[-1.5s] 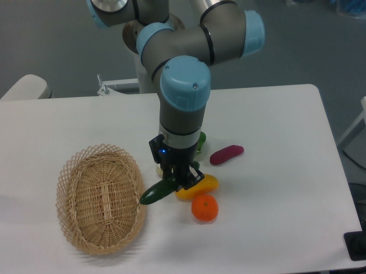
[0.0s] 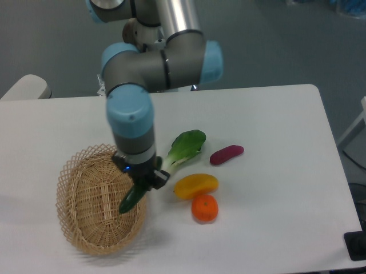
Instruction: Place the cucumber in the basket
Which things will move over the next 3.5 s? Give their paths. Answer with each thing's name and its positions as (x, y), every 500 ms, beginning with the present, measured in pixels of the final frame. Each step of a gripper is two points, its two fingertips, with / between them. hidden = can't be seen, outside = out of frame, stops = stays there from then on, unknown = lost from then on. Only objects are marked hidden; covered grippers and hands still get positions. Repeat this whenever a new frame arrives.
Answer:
dark green cucumber: (138, 192) (123, 193) (108, 194) (101, 195) (103, 197) stops
gripper: (149, 186)/(139, 181) (115, 196)/(104, 194) (105, 197)/(94, 195) (109, 196)/(97, 192) (114, 203)/(84, 196) (145, 220)/(109, 213) (215, 200)/(183, 183) (250, 182)/(224, 157)

